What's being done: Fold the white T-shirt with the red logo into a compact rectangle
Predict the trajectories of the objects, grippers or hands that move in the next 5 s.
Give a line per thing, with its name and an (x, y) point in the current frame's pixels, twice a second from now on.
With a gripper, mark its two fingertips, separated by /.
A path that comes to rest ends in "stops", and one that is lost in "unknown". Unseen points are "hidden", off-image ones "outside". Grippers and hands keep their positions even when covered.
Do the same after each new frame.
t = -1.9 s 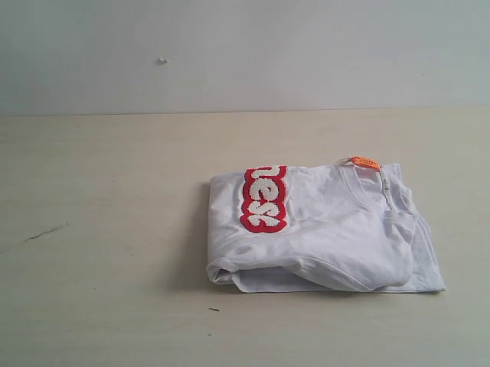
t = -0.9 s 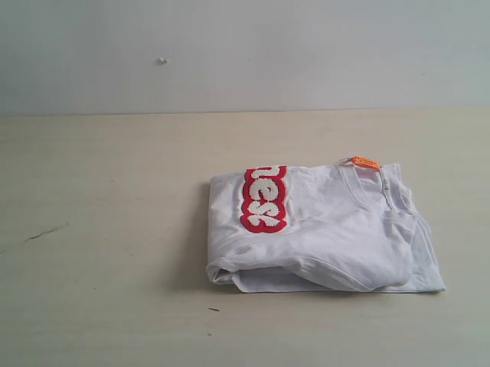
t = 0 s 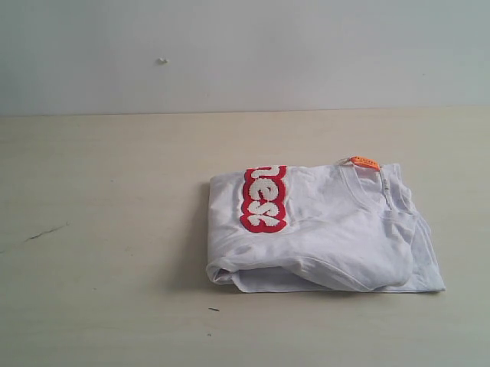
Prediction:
white T-shirt with red logo: (318, 230) (318, 230) (318, 230) (309, 232) (294, 234) (283, 236) (283, 236) (276, 230) (273, 229) (270, 230) (266, 232)
robot's right gripper: outside outside outside (387, 197)/(387, 197) (303, 230)/(303, 230) (239, 222)/(239, 222) (311, 197)/(311, 197) (315, 220)/(315, 220) (295, 209)/(295, 209) (300, 259)/(301, 259) (285, 242)/(285, 242)

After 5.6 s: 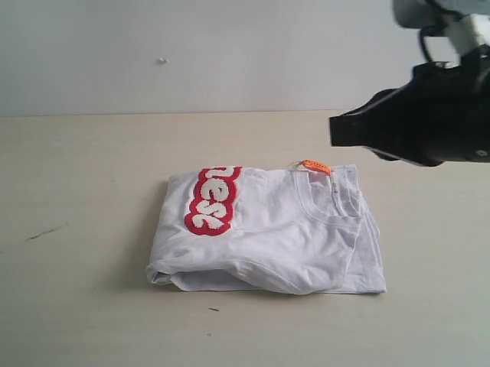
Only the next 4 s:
robot's right gripper: (336, 126)/(337, 126) outside outside outside outside outside outside stops

